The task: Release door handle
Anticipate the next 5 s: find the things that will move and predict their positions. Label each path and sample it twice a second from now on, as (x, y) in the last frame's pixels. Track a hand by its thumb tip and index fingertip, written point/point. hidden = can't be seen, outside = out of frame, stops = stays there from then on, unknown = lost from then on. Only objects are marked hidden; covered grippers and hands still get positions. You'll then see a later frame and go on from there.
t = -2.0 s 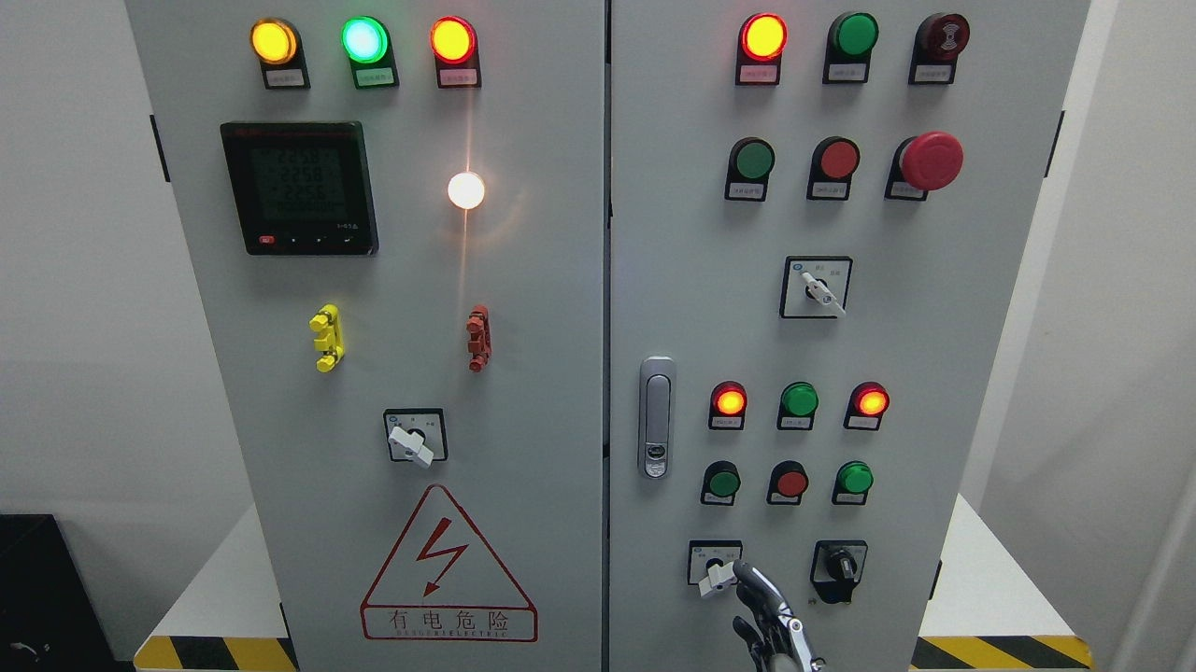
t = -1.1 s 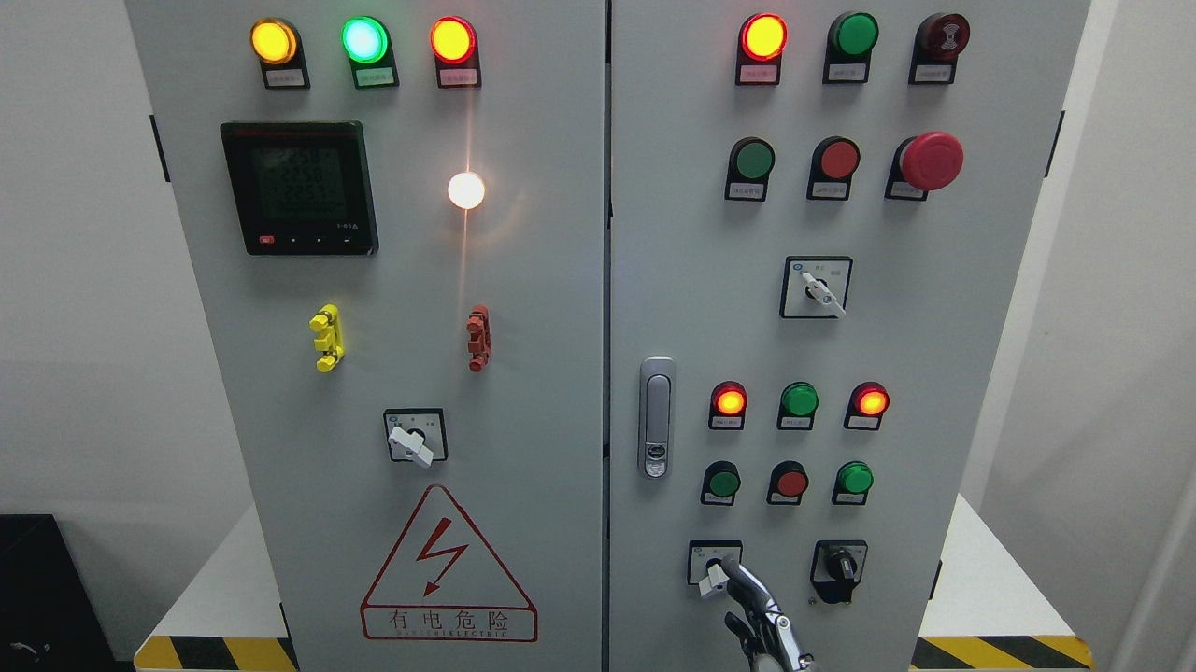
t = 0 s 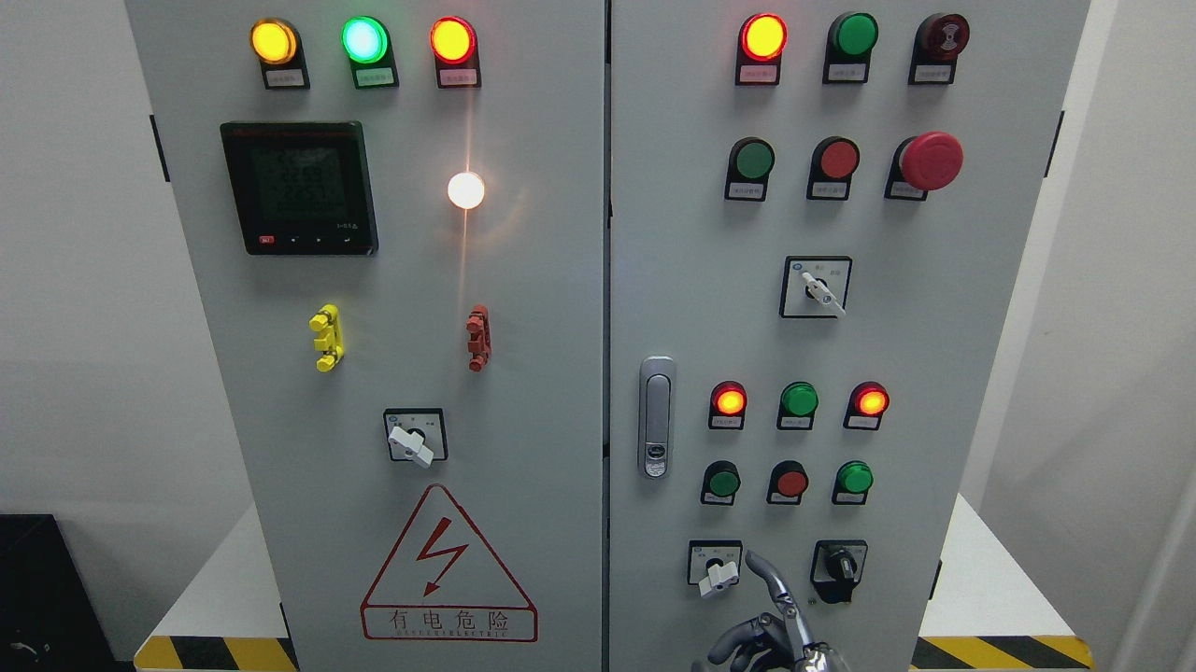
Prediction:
grey robot hand: (695, 666)/(751, 556) (658, 620)/(706, 517) (652, 588)/(699, 484) (647, 569)/(691, 461) (632, 567)/(674, 461) (623, 557)/(660, 453) stops

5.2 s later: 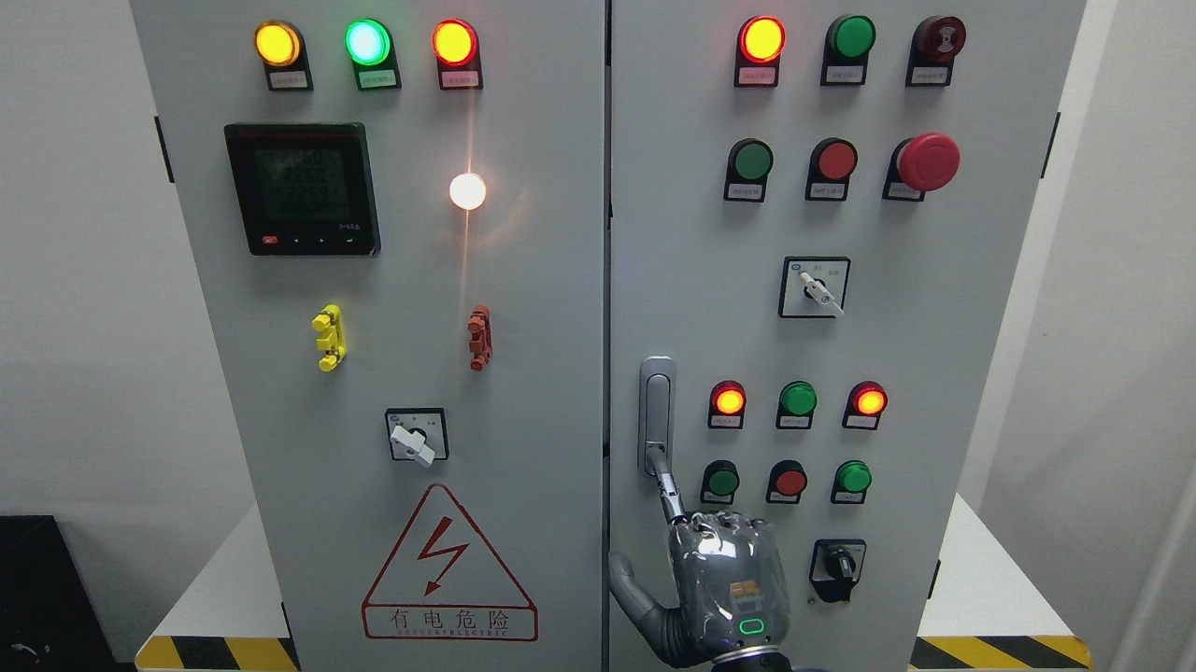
grey robot hand: (615, 554)/(654, 452) (615, 555)/(654, 452) (614, 558)/(653, 453) (612, 563)/(652, 458) (611, 571)/(652, 465) (613, 571)/(652, 465) (613, 569)/(653, 464) (613, 566)/(653, 462) (613, 564)/(652, 461) (617, 555)/(660, 468) (619, 549)/(663, 474)

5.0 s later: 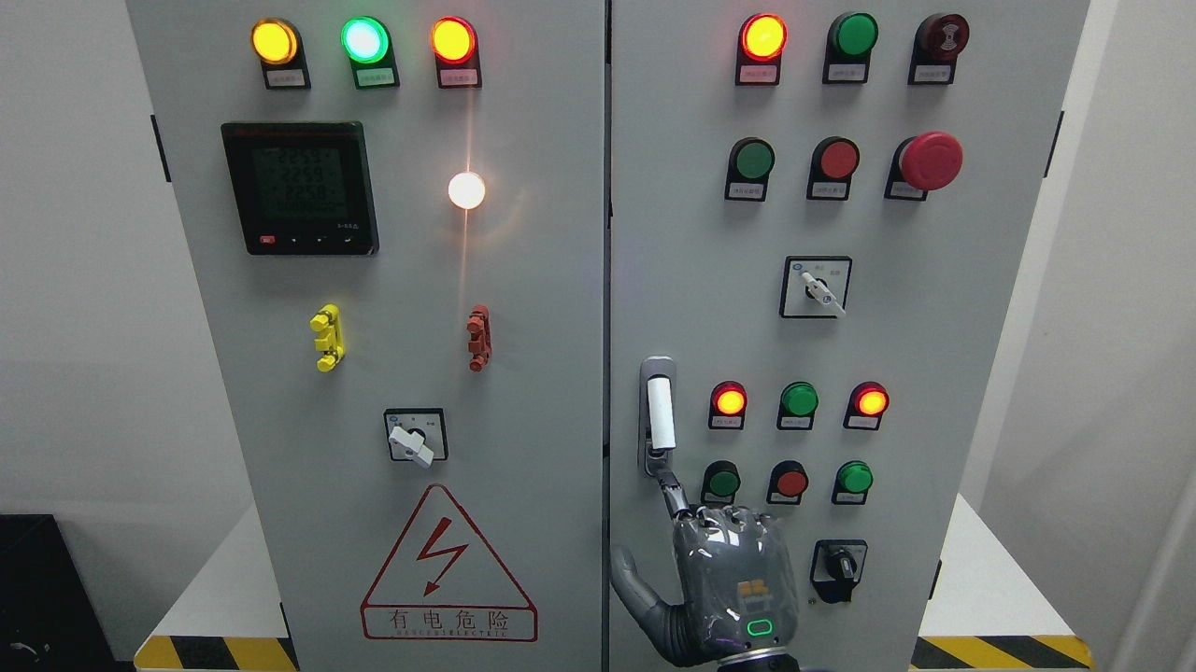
grey robot hand: (619, 549)/(663, 474) (626, 551)/(666, 485) (630, 544)/(672, 501) (629, 524)/(682, 512) (629, 504)/(687, 502) (631, 481)/(695, 496) (633, 458)/(703, 490) (634, 449)/(702, 477) (637, 446)/(702, 469) stops

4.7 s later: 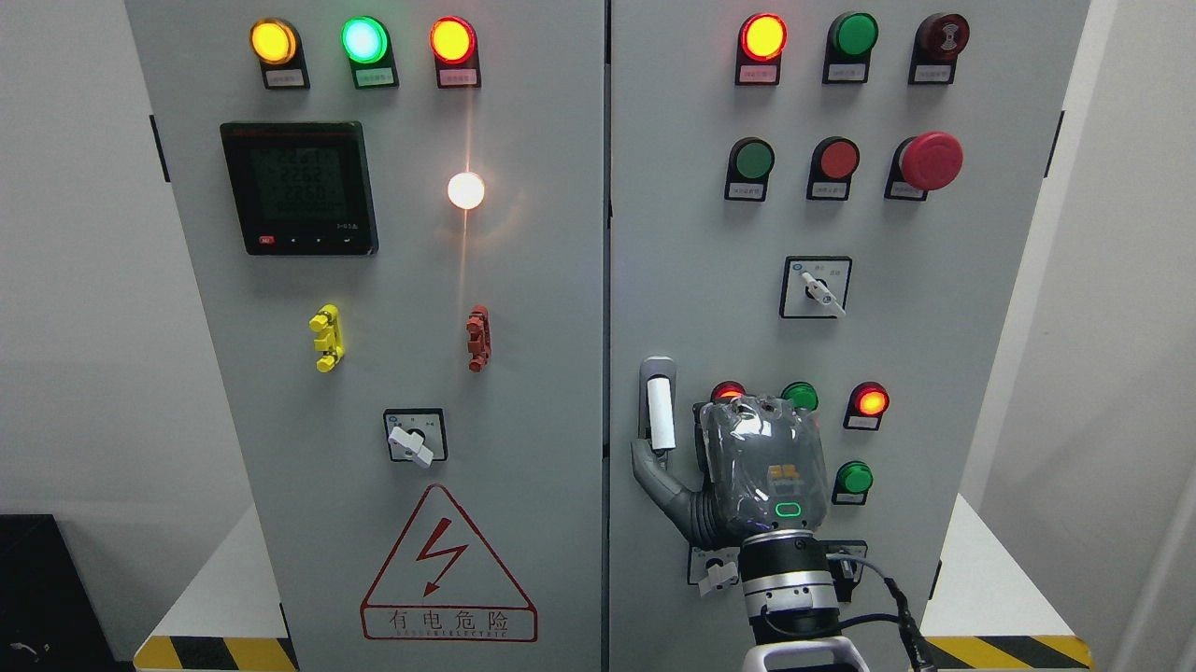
grey robot hand: (639, 441)/(705, 463) (640, 438)/(705, 462) (642, 437)/(705, 461) (645, 438)/(706, 464) (647, 439)/(706, 465) (647, 439)/(707, 466) (648, 439)/(709, 467) (654, 437)/(712, 467) (656, 437)/(712, 470) (662, 435)/(715, 469) (666, 433)/(719, 467)

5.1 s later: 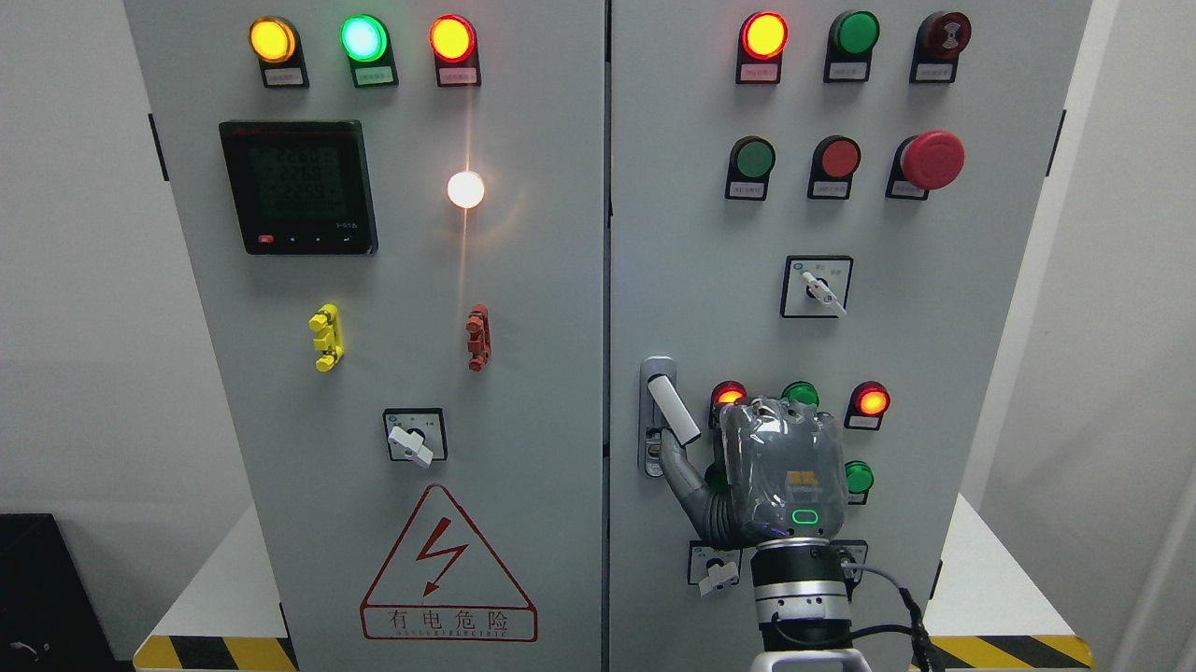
grey robot hand: (667, 433)/(720, 467) (669, 433)/(721, 467) (670, 433)/(723, 465) (675, 430)/(729, 462) (679, 425)/(734, 457) (682, 421)/(736, 454) (684, 418)/(737, 451) stops

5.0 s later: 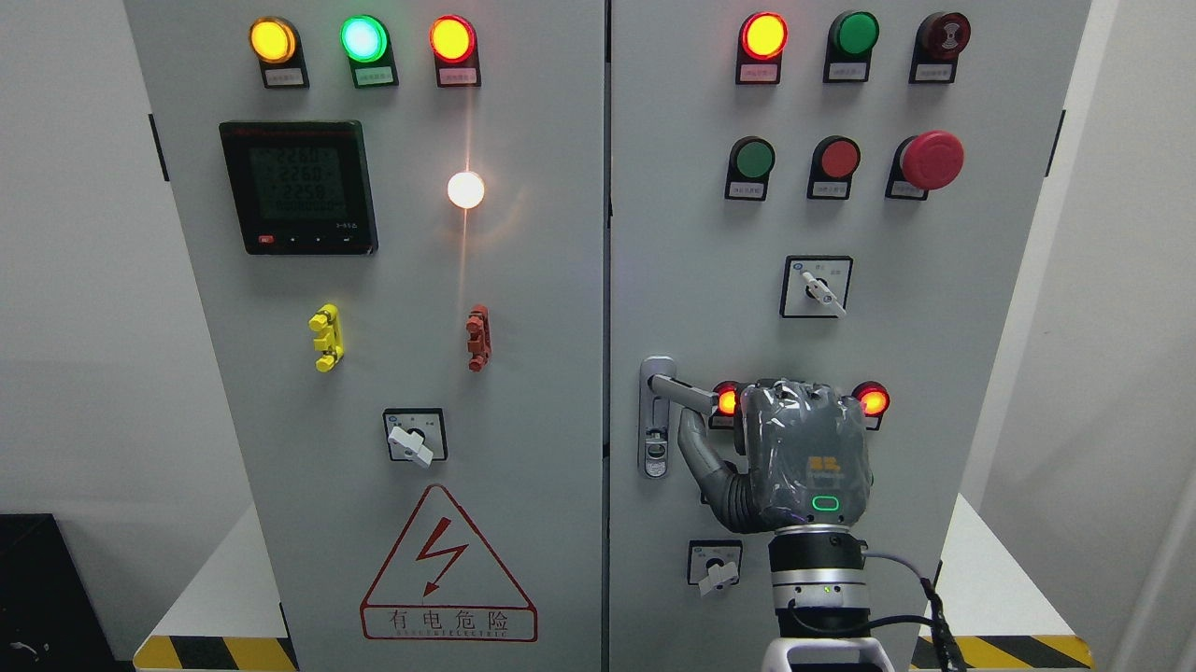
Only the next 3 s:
grey robot hand: (688, 411)/(742, 446) (689, 411)/(742, 446) (695, 425)/(745, 455) (702, 443)/(748, 464) (722, 484)/(760, 456) (765, 502)/(798, 407) (811, 500)/(860, 387)

